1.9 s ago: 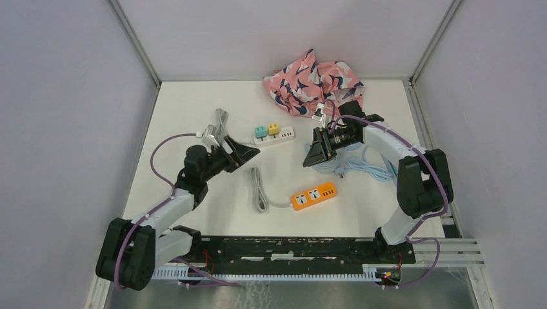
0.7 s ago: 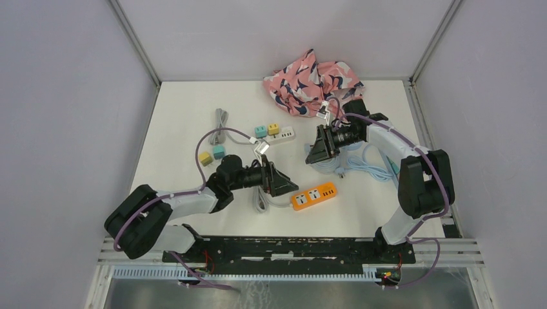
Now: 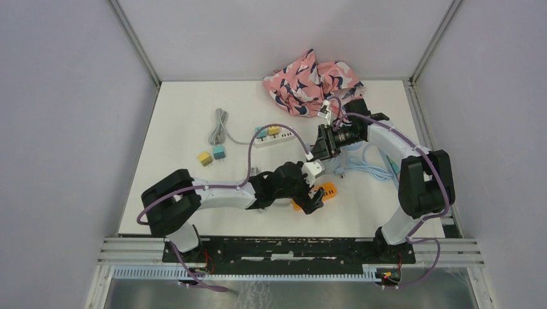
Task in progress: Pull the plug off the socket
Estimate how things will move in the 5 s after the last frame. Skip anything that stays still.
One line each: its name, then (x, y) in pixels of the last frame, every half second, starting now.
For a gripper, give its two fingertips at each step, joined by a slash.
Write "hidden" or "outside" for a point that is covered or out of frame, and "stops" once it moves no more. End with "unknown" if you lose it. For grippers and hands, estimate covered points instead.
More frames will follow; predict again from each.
orange power strip: (314, 196) (314, 196) (297, 190) (249, 151) (197, 136) (188, 132) stops
robot's left gripper: (309, 186)/(322, 204) (306, 191)/(312, 201) (289, 186)/(297, 197) (233, 150)/(246, 150) (192, 141)/(202, 133) (184, 136)/(190, 126) (185, 139)/(191, 129) (184, 142)/(195, 125) (181, 142)/(192, 123) (215, 136)/(232, 125) (243, 139)/(261, 140)

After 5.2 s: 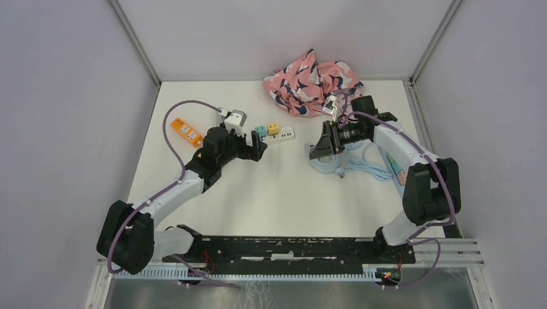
white power strip: (274, 137) (274, 137) (275, 136) (276, 135) (284, 148) (295, 172) (305, 195) stops
yellow plug: (273, 129) (273, 129) (275, 128) (276, 127) (281, 140) (291, 165) (303, 188) (305, 190) stops
teal plug: (261, 131) (261, 131) hidden hidden hidden hidden (289, 190) stops
robot's left gripper: (245, 138)/(265, 144) (249, 131)/(266, 143) (251, 131)/(264, 143) (258, 137)/(265, 146) (264, 147)/(271, 156) (274, 170)/(279, 182) (286, 192)/(290, 204) (286, 191)/(293, 207) (283, 179)/(294, 200) stops
robot's right gripper: (310, 156)/(314, 156) (310, 156)/(315, 156) (311, 156)/(315, 156) (311, 156)/(315, 155) (312, 155)/(315, 155) (313, 156)/(317, 155) (320, 166)/(322, 158) (325, 180)/(323, 168) (324, 187)/(321, 170) (317, 196)/(313, 172) (314, 200)/(308, 176)

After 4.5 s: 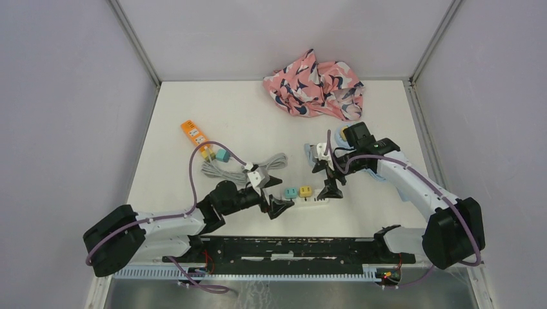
robot's left gripper: (283, 181)/(294, 201) (283, 183)/(295, 202) (284, 185)/(295, 204) (284, 187)/(294, 204) (284, 185)/(292, 202) (289, 184)/(295, 198) (294, 187)/(297, 192) stops
robot's right gripper: (317, 196)/(313, 173) (314, 200)/(308, 176) (310, 201)/(305, 178) (307, 201)/(303, 185) (306, 195)/(304, 187) stops

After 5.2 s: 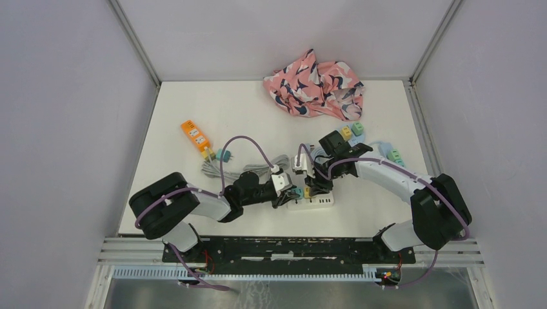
yellow plug: (309, 191) (310, 191) (309, 195) (313, 191) (315, 186) (315, 186) (312, 183) (308, 177) (304, 173) (303, 167) hidden
robot's left gripper: (297, 188)/(299, 194) (299, 188)/(300, 193) (299, 187)/(301, 193) (298, 184)/(302, 195) (289, 174)/(300, 193) (286, 171)/(299, 188) (286, 170)/(299, 185) (283, 167)/(297, 180) (281, 169)/(296, 180) (280, 165)/(298, 172) (290, 166)/(310, 173)
robot's right gripper: (309, 194)/(308, 188) (311, 194)/(309, 188) (312, 191)/(311, 185) (312, 191)/(310, 185) (317, 189)/(315, 183) (317, 187)/(315, 182) (315, 184)/(313, 179) (309, 176)/(308, 172) (306, 170)/(306, 168) (304, 164)/(305, 162) (303, 163)/(304, 163)

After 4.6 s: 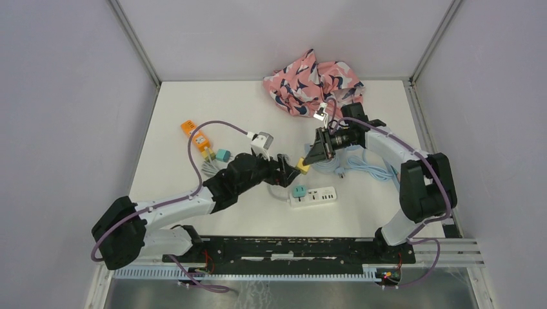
yellow plug: (303, 166) hidden hidden hidden (253, 158) hidden hidden hidden hidden hidden (221, 134)
robot's left gripper: (281, 164)/(299, 170) (293, 165)/(313, 173) (297, 170)/(307, 175) (280, 172)/(291, 176) (255, 165)/(266, 166) (234, 160)/(243, 156) (210, 158)/(216, 150) (215, 149)/(221, 141) (213, 154)/(223, 140) (216, 147)/(226, 134) (242, 147)/(250, 142)

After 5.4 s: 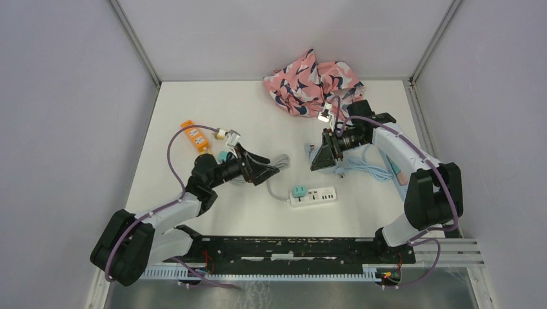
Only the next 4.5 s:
robot's left gripper: (269, 160)/(278, 168) (273, 164)/(281, 175) (280, 178)/(289, 195) (295, 185)/(301, 204) (301, 186)/(304, 196) stops
robot's right gripper: (311, 168)/(312, 163) (311, 168)/(313, 164) (311, 168)/(313, 163) (312, 169)/(313, 163) (314, 170)/(315, 163) (324, 196)/(319, 172) (326, 205)/(316, 181) (325, 208)/(314, 186) stops

